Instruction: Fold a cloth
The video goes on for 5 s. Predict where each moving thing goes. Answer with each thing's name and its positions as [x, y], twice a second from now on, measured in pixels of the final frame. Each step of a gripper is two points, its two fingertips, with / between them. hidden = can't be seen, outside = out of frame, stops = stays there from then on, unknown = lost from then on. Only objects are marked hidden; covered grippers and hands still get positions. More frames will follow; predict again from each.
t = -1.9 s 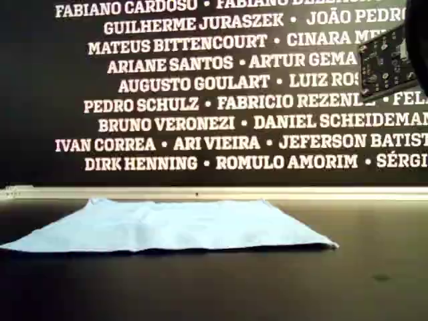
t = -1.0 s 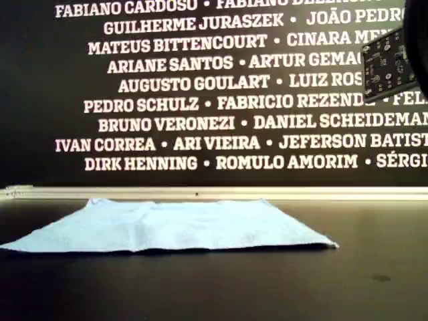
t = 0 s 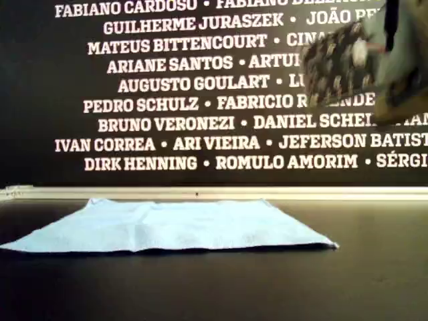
light blue cloth: [173, 227] [173, 227] [173, 227] [173, 227] [173, 227] [173, 227] [173, 227] [176, 228] [178, 229] [177, 229] [178, 220]
left gripper: outside outside outside [3, 246]/[29, 219] [6, 246]/[31, 218] [9, 245]/[31, 219] [13, 244]/[26, 230] [11, 245]/[21, 236] [7, 241]/[17, 232] [6, 226]/[16, 218] [29, 205]/[37, 198]
right gripper: [388, 126]/[377, 120] [374, 233]/[358, 205] [358, 249]/[344, 227] [344, 253]/[331, 231] [325, 247]/[310, 228] [315, 244]/[300, 225] [313, 244]/[305, 233] [318, 247]/[313, 239] [321, 244]/[316, 236] [312, 225]/[307, 218] [291, 190]/[286, 185]

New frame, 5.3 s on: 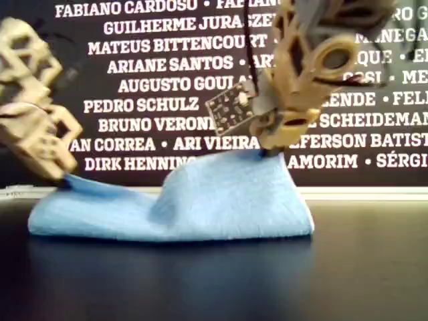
left gripper: [65, 187]/[71, 181] [95, 187]/[100, 180] [110, 183]/[116, 176] [102, 191]/[107, 185] [99, 191]/[106, 181] [98, 191]/[106, 175] [96, 184]/[105, 163] [92, 167]/[101, 144] [88, 150]/[97, 124] [50, 85]/[59, 63] outside
right gripper: [268, 156]/[263, 151] [274, 158]/[270, 152] [284, 173]/[280, 168] [286, 179]/[282, 174] [287, 179]/[280, 172] [288, 179]/[277, 169] [291, 168]/[277, 158] [296, 142]/[282, 132] [300, 116]/[286, 106] [311, 40]/[303, 33] outside

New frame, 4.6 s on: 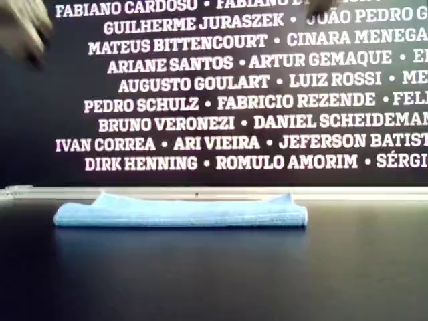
left gripper: [38, 66]/[47, 45] outside outside outside outside outside [5, 201]/[9, 195] [36, 215]/[46, 194] [65, 227]/[80, 193] [82, 225]/[97, 193] [81, 225]/[93, 201]
right gripper: [314, 18]/[308, 12] outside outside [396, 104]/[388, 96] [403, 150]/[394, 143] [377, 175]/[369, 164] [352, 200]/[345, 184] [324, 212]/[315, 190] [300, 222]/[290, 195] [295, 223]/[286, 198] [296, 223]/[288, 204]

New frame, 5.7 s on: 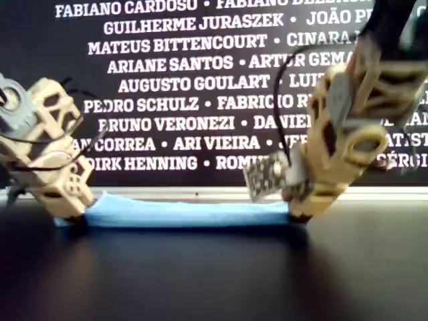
light blue cloth: [182, 213] [172, 218] [162, 222] [162, 230] [170, 234] stops
left gripper: [80, 225]/[88, 213] [45, 234]/[52, 222] [11, 243]/[17, 231] [0, 245]/[2, 231] outside outside outside outside outside outside outside
right gripper: [296, 223]/[292, 213] [304, 220]/[299, 211] [313, 217]/[307, 208] [322, 228]/[315, 212] [336, 224]/[326, 202] [354, 158]/[341, 135] [345, 106]/[335, 75] [356, 208]/[341, 179] [342, 254]/[328, 224] [328, 249]/[318, 222] [319, 239]/[313, 225]

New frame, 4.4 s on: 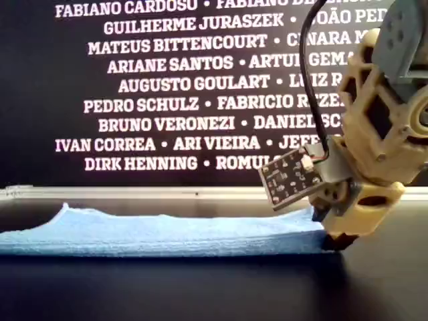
light blue cloth: [171, 235] [171, 235] [163, 229] [143, 220] [101, 210] [90, 212] [91, 218] stops
right gripper: [328, 249]/[317, 219] [327, 249]/[322, 234] [286, 200]/[280, 191] [204, 154]/[199, 148] [64, 146]/[59, 140] [35, 168]/[30, 158] [69, 136]/[56, 118] [213, 123]/[200, 102] outside outside outside

